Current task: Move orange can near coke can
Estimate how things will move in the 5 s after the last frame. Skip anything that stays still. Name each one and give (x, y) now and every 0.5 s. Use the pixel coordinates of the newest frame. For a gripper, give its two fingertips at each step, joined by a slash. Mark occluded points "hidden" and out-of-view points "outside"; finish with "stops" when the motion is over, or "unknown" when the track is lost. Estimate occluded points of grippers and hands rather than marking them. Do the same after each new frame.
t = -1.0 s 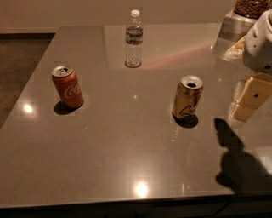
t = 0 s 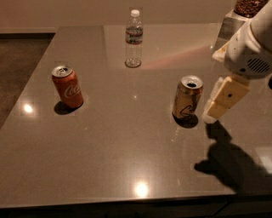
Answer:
orange-gold soda can: (187, 98) (187, 98) (187, 98) (187, 99) (186, 100) (165, 96) (144, 92) (122, 88) (101, 83) (100, 86) (100, 86)
robot gripper: (207, 120)/(214, 56) (192, 118)/(206, 60) (180, 117)/(198, 65) (177, 112)/(193, 70) (176, 100)/(184, 83) (155, 95)/(162, 78) (133, 90)/(140, 74) (111, 86)/(117, 70) (89, 82)/(94, 66) (88, 86)/(93, 69) (88, 90)/(95, 66)

